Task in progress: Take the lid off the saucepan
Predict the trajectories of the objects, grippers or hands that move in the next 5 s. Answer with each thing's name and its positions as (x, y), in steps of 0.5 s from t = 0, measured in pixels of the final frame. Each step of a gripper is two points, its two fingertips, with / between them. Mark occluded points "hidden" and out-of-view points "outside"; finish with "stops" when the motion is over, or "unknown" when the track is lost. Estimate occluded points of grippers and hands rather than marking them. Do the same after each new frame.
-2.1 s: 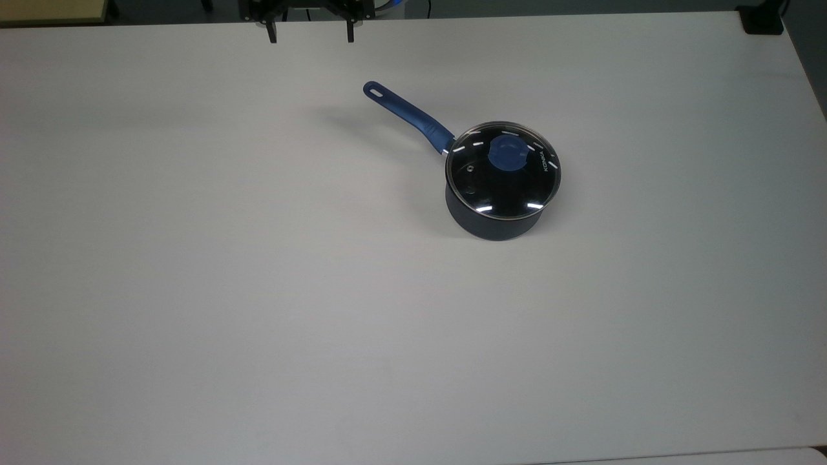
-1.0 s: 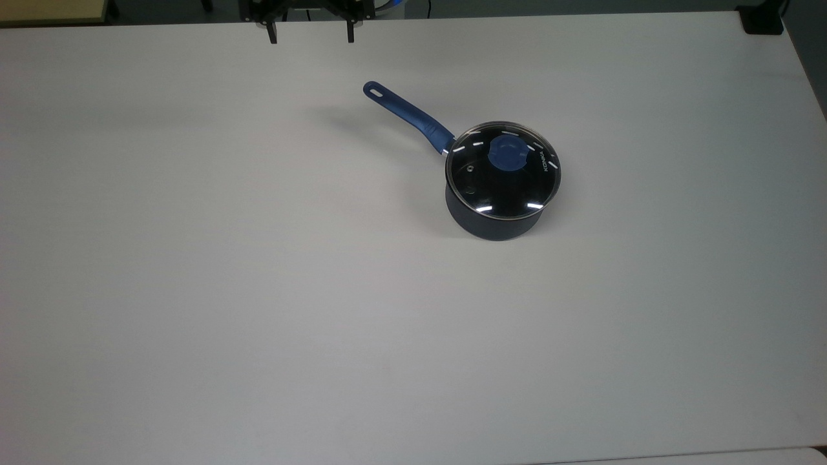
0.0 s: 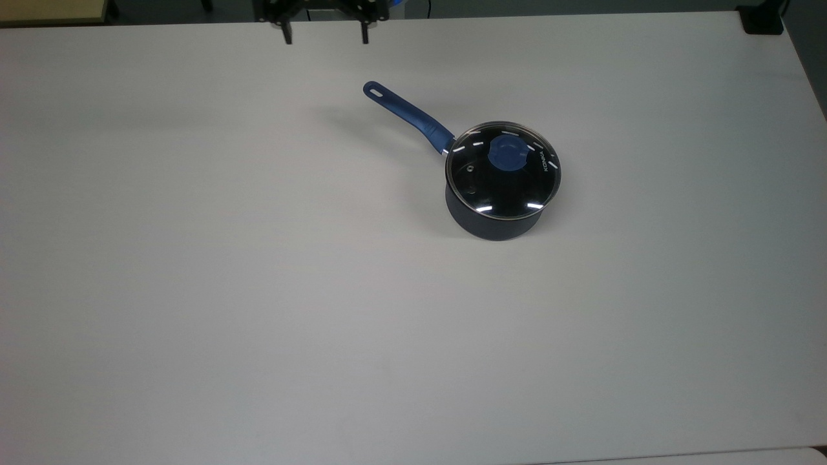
robot gripper: (288, 44)/(366, 43) (355, 55)/(430, 58) (425, 98)/(496, 107) (465, 141)/(532, 152) (475, 156)/(541, 168) (477, 162)/(541, 173) (478, 161)/(541, 172) (480, 154)/(542, 166) (487, 156)/(535, 165) stops

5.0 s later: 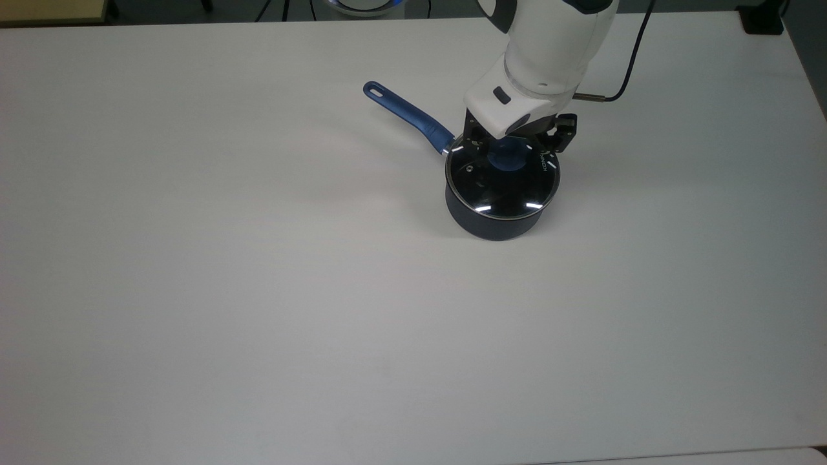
glass lid with blue knob: (503, 168) (505, 169) (505, 169) (505, 168) (507, 154) (459, 163) (394, 179) (332, 193) (329, 203) (331, 212) (333, 213)
robot gripper: (490, 156)/(529, 164) (492, 158)/(531, 165) (492, 158)/(531, 165) (492, 155)/(531, 163) (492, 137)/(533, 144) (442, 146)/(484, 154) (375, 162)/(417, 170) (310, 179)/(353, 187) (309, 190)/(350, 198) (311, 200)/(351, 208) (314, 202)/(354, 210)

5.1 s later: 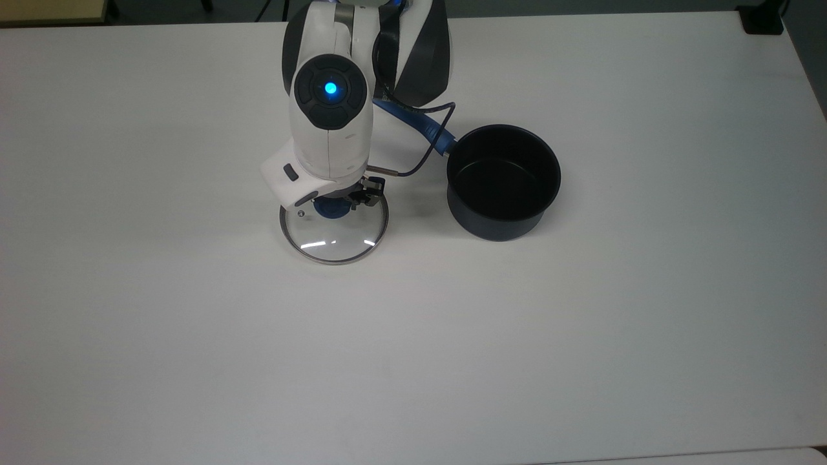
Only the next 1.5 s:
robot gripper: (315, 203)/(354, 211) (316, 203)/(355, 211) (308, 196)/(367, 207) (311, 141)/(381, 153)

